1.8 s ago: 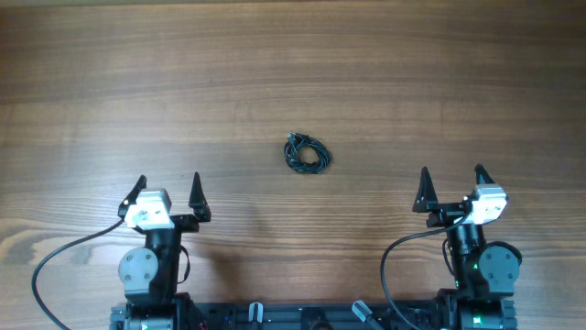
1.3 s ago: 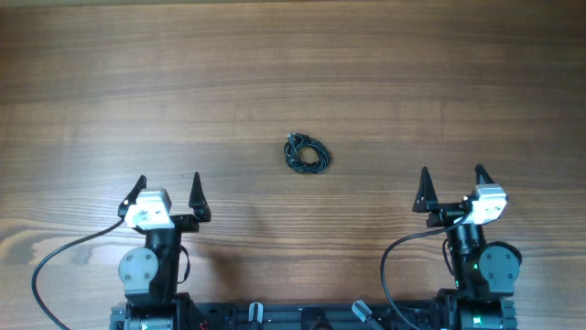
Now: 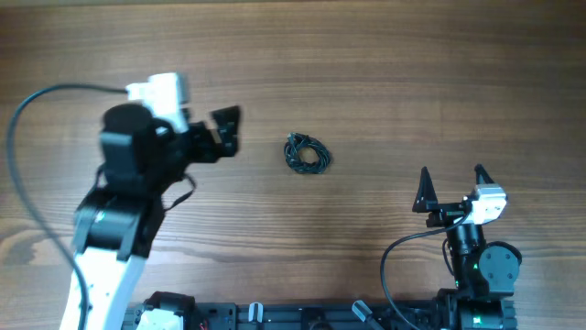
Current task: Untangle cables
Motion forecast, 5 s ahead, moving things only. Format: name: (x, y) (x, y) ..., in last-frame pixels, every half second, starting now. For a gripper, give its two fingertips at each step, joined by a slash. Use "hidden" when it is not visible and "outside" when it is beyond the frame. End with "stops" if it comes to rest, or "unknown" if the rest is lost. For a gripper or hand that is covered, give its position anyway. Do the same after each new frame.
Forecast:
black cable bundle: (307, 154) (307, 154) (304, 154) (296, 156) (284, 160) (292, 161) (301, 169) (311, 175) (321, 176) (328, 162) (326, 165)
robot's left gripper: (188, 112)/(235, 110) (267, 149)/(292, 136) (282, 167)/(294, 157) (251, 148)/(253, 147) (261, 159)/(262, 159) (271, 160)/(272, 160) (271, 156)/(273, 156) (293, 172)/(295, 172) (295, 167)/(314, 174) (289, 169)/(304, 165) (293, 156)/(313, 151)
robot's right gripper: (425, 168)/(475, 166) (425, 168)/(475, 166) (425, 168)/(475, 166) (425, 168)/(475, 166) (424, 168)/(474, 166) (400, 176)/(417, 177) (377, 158)/(388, 150) (325, 185)/(329, 178) (323, 170)/(324, 170) (328, 157)/(329, 158) (325, 163)/(326, 163)

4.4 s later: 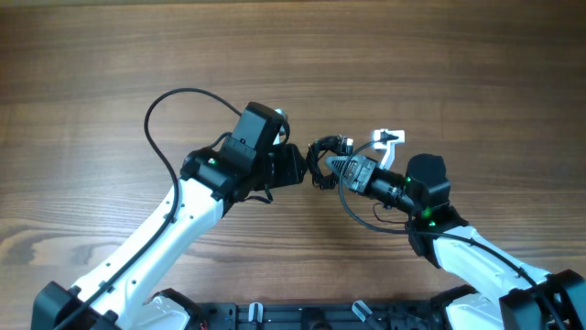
black cable bundle: (328, 161) (326, 164) (325, 167) (299, 159) (288, 165) (293, 177) (290, 179) stops
robot's left gripper: (291, 168)/(305, 166) (294, 158)/(311, 153) (301, 155)/(309, 154) (293, 150)/(293, 150) (271, 153)/(272, 153) (277, 155)/(278, 155) (271, 157)/(271, 157) (268, 160)/(268, 160) (265, 159)/(265, 160) (274, 156)/(275, 156) (269, 156)/(269, 156)
robot's right gripper: (328, 160)/(329, 160) (326, 160)/(327, 161) (322, 169)/(323, 169) (321, 168)/(328, 164) (338, 139)/(346, 132) (337, 137)/(346, 127) (295, 160)/(299, 153) (295, 164)/(298, 159) (298, 168)/(299, 167) (295, 162)/(295, 162) (298, 131)/(298, 130)

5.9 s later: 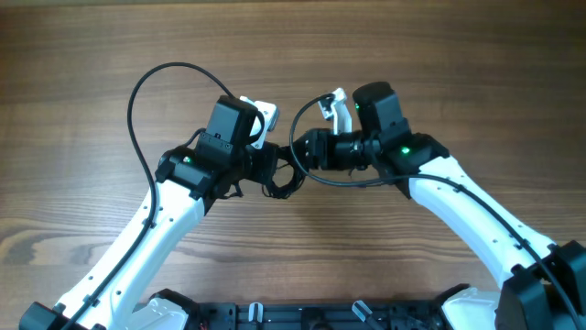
black cable bundle: (286, 172) (283, 169) (282, 168) (282, 167) (281, 167) (282, 168) (284, 168) (284, 170) (285, 167) (286, 155) (283, 144)
robot's left gripper: (269, 154)/(270, 154) (266, 150)/(267, 150) (266, 150)/(267, 150) (264, 151)/(264, 151) (264, 150)/(264, 151) (264, 150)/(264, 150) (267, 152)/(268, 152) (267, 152)/(268, 152) (269, 149)/(269, 149) (270, 147)/(271, 147) (258, 142)/(258, 142)
robot's right gripper: (286, 152)/(300, 154) (288, 155)/(304, 158) (286, 157)/(302, 159) (288, 151)/(304, 157) (282, 153)/(297, 162) (282, 145)/(298, 154) (288, 147)/(299, 149) (289, 161)/(292, 160) (289, 162)/(290, 162) (284, 162)/(292, 161) (310, 154)/(344, 159)

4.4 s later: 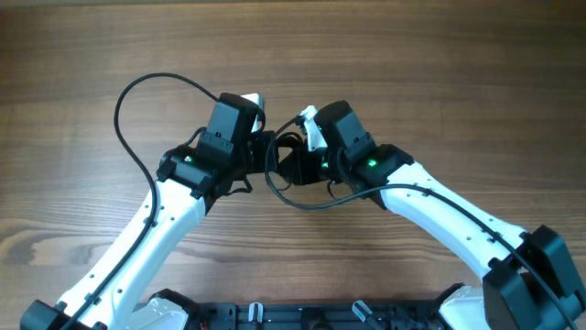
black cable bundle: (287, 157) (284, 146) (282, 137) (293, 144) (294, 140) (300, 138) (306, 135) (292, 128) (299, 141) (295, 142) (292, 139)
robot's left gripper: (270, 147)/(271, 147) (262, 144)/(262, 143) (260, 143)/(260, 143) (270, 148)/(270, 148) (270, 143)/(270, 142) (266, 136)/(266, 135) (284, 127)/(285, 127) (270, 125)/(270, 125) (280, 139)/(280, 139) (275, 137)/(275, 137) (266, 134)/(267, 134)
robot's right gripper: (285, 164)/(285, 164) (311, 146)/(344, 151) (300, 155)/(336, 161) (321, 162)/(359, 171) (313, 168)/(348, 166) (311, 161)/(349, 165) (322, 153)/(325, 152) (308, 147)/(338, 139) (313, 136)/(323, 133) (310, 146)/(321, 144) (289, 172)/(299, 152)

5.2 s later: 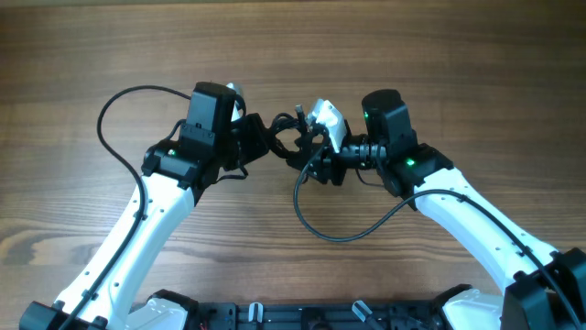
black cable bundle: (290, 138) (299, 142) (304, 141) (302, 139) (303, 146) (308, 160) (307, 165) (306, 164) (284, 149) (286, 149) (291, 149)
robot's left gripper: (269, 136)/(270, 136) (279, 140)/(279, 140) (283, 138)/(283, 138) (284, 132)/(284, 132) (284, 132)/(284, 131) (271, 144)/(290, 133) (277, 157)/(296, 159) (291, 162)/(291, 162) (268, 148)/(268, 147) (275, 151)/(276, 150) (278, 150)/(278, 150)
robot's right gripper: (288, 161)/(296, 143) (287, 153)/(293, 141) (299, 136)/(300, 136) (297, 145)/(314, 134) (308, 133)/(330, 133) (319, 148)/(321, 147) (313, 156)/(314, 154) (315, 154)/(317, 151) (303, 171)/(310, 151) (282, 161)/(287, 147) (287, 146)/(287, 146)

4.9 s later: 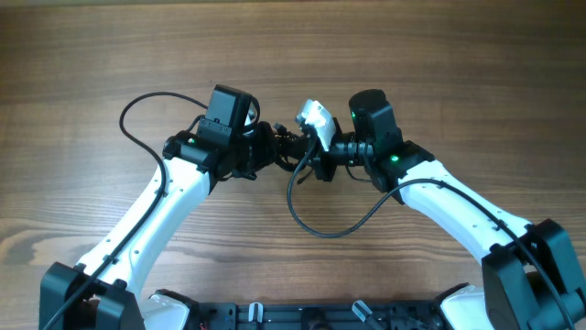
black cable bundle: (289, 149) (295, 146) (293, 147) (288, 148) (308, 144) (314, 137) (307, 134) (303, 126) (310, 126) (326, 126) (341, 126)
robot's left gripper: (277, 150)/(278, 150) (287, 141)/(288, 141) (281, 133)/(281, 133) (278, 137)/(278, 137) (299, 138)/(299, 138) (278, 144)/(298, 137) (294, 140)/(295, 140) (295, 132)/(295, 131) (299, 119)/(300, 118) (314, 130)/(315, 130) (340, 121)/(341, 122)
robot's right gripper: (285, 150)/(285, 149) (289, 155)/(291, 152) (318, 147)/(336, 143) (301, 143)/(326, 133) (310, 147)/(311, 147) (320, 138)/(321, 139) (313, 141)/(327, 143) (303, 156)/(317, 148) (329, 157)/(329, 157) (348, 150)/(348, 150) (349, 142)/(350, 142)

